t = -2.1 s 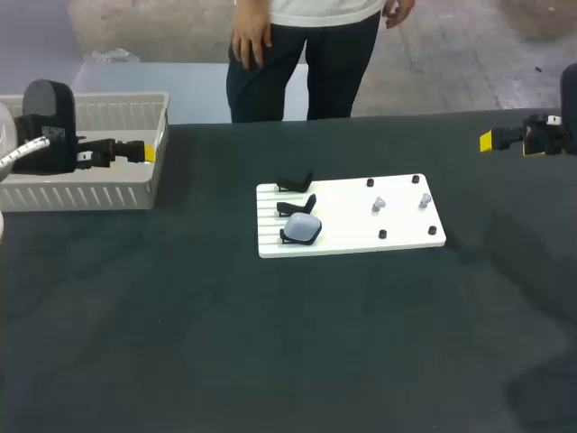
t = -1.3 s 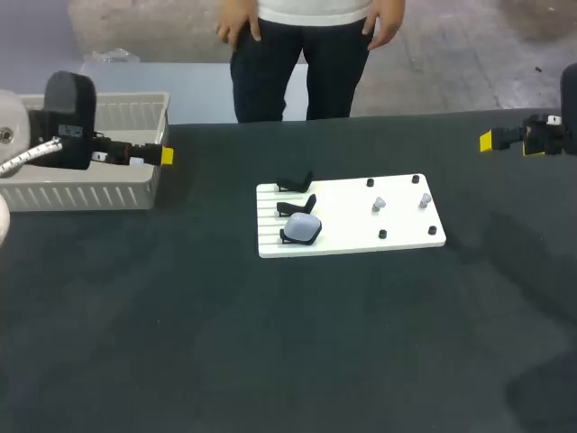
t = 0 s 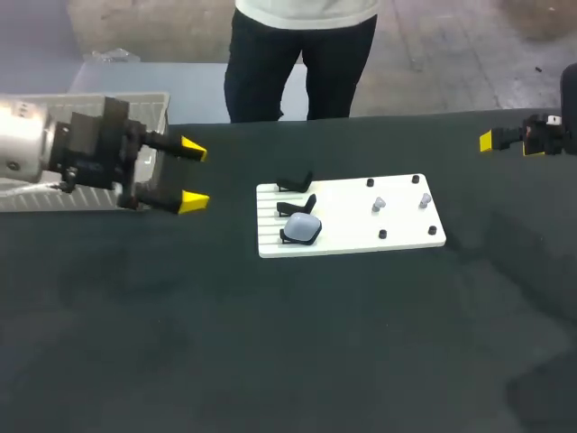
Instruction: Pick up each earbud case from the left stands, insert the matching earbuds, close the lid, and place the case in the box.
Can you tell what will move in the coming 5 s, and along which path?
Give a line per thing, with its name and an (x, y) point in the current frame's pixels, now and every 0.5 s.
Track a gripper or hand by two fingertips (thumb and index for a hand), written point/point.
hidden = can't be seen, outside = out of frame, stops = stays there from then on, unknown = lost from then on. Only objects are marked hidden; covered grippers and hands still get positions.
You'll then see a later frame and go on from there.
human hand on the left: outside (210, 27)/(197, 47) (197, 22)/(193, 41) outside outside outside outside outside outside outside outside
human hand on the right: outside (393, 45)/(397, 66) (295, 48)/(302, 66) (239, 45)/(247, 59) (167, 36)/(174, 43) (213, 52)/(223, 63) (231, 57)/(238, 67) (212, 52)/(220, 61) (210, 49)/(219, 59) (222, 49)/(228, 58) (206, 51)/(216, 61)
robot's left gripper: (205, 157)/(207, 199) (240, 186)/(246, 229) (254, 188)/(260, 230) (262, 196)/(268, 237) (279, 204)/(286, 246) (293, 214)/(298, 246) (300, 219)/(302, 244) (304, 220)/(305, 240) (306, 221)/(307, 240) (307, 223)/(308, 240) (308, 227)/(308, 237)

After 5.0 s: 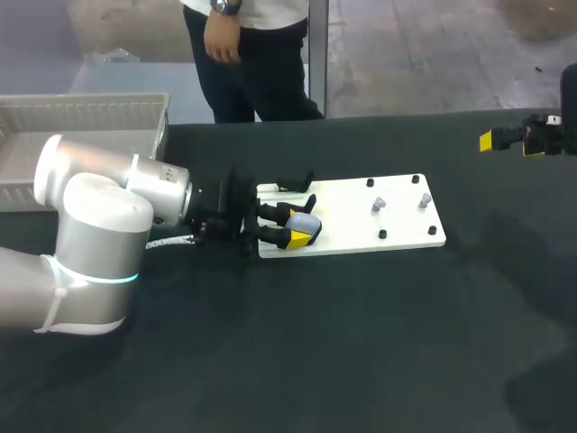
lavender earbud case: (303, 226) (300, 220) (296, 203) (309, 178) (325, 166) (337, 162) (341, 164) (329, 160) (313, 160) stops
human hand on the left: outside outside outside outside outside outside outside outside outside (175, 3)/(170, 24) (163, 5)/(170, 16)
human hand on the right: (206, 51)/(216, 61) (209, 57)/(229, 61) (178, 38)/(192, 41) (187, 46)/(203, 54) (188, 52)/(205, 61) (191, 57)/(211, 64) (173, 54)/(195, 60) (143, 41)/(163, 48) (195, 42)/(205, 52) outside outside
robot's left gripper: (308, 227)/(308, 237) (306, 221)/(307, 232) (301, 203)/(302, 213) (313, 177)/(315, 187) (335, 160)/(338, 171) (344, 160)/(346, 172) (344, 165)/(346, 177) (336, 163)/(338, 175) (319, 163)/(320, 174) stops
robot's right gripper: (484, 146)/(525, 150) (484, 146)/(525, 150) (481, 148)/(522, 150) (414, 172)/(453, 162) (373, 186)/(409, 175) (359, 180)/(394, 169) (358, 175)/(392, 165) (373, 163)/(410, 155) (411, 178)/(456, 169) (428, 193)/(477, 177) (421, 193)/(471, 176)

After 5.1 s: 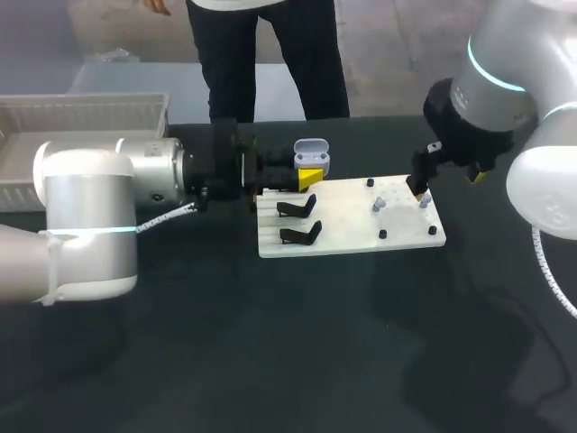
robot's right gripper: (420, 197)/(470, 180) (415, 207)/(462, 187) (415, 207)/(461, 186) (416, 215)/(462, 193) (411, 216)/(457, 195) (413, 212)/(449, 195) (419, 208)/(441, 198) (420, 207)/(439, 198) (421, 207)/(439, 200) (423, 207)/(435, 202) (425, 207)/(433, 203)

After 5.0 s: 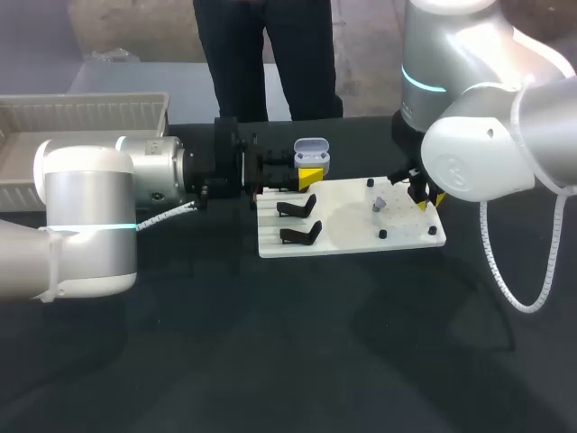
lavender earbud: hidden hidden hidden hidden (416, 175) (395, 172) (371, 157) (345, 143) (323, 140) (317, 145) (317, 146)
robot's right gripper: (425, 207)/(433, 203) (426, 196)/(435, 193) (425, 184)/(434, 180) (421, 182)/(431, 178) (411, 183)/(422, 182) (390, 179)/(401, 182) (375, 177)/(386, 182) (339, 144)/(349, 149) (315, 142)/(326, 146) (312, 149)/(322, 153) (313, 150)/(323, 153)

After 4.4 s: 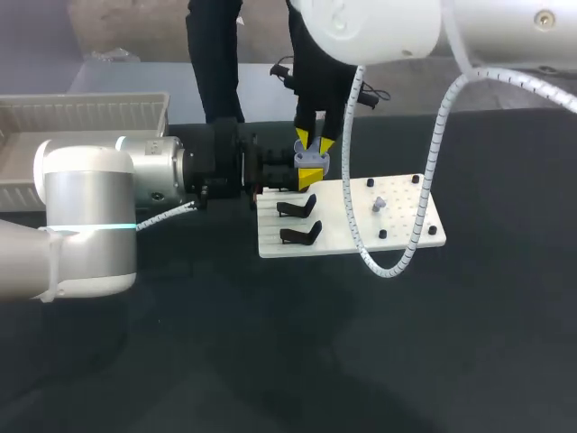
lavender earbud: (316, 145) (317, 146) (317, 147) (318, 148) (318, 151) (318, 155) stops
robot's right gripper: (312, 148)/(322, 152) (313, 149)/(323, 152) (314, 150)/(324, 154) (314, 152)/(324, 155) (315, 156)/(325, 159) (310, 156)/(328, 161) (303, 144)/(350, 155) (343, 159)/(405, 177) (351, 164)/(413, 182) (364, 168)/(421, 185) (365, 194)/(418, 207)

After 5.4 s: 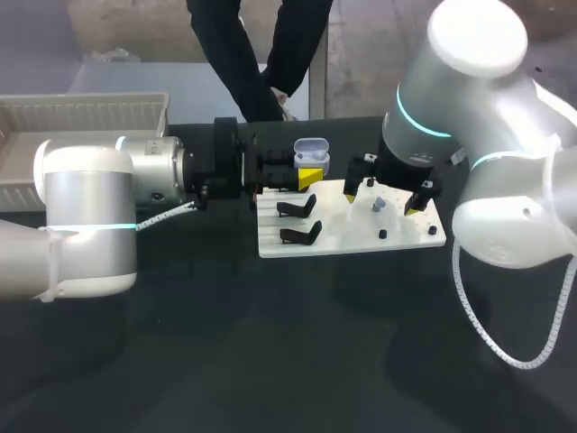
lavender earbud: (380, 203) (380, 203) (380, 203) (380, 203) (380, 203) (380, 202) (381, 200) (385, 194) (379, 179) (356, 165) (332, 152)
robot's right gripper: (355, 201)/(406, 212) (363, 203)/(399, 211) (370, 205)/(393, 211) (371, 207)/(391, 212) (374, 207)/(387, 211) (375, 208)/(384, 210) (375, 202)/(384, 204) (382, 201)/(392, 201) (369, 183)/(380, 182) (338, 157)/(348, 153) (312, 149)/(322, 145)

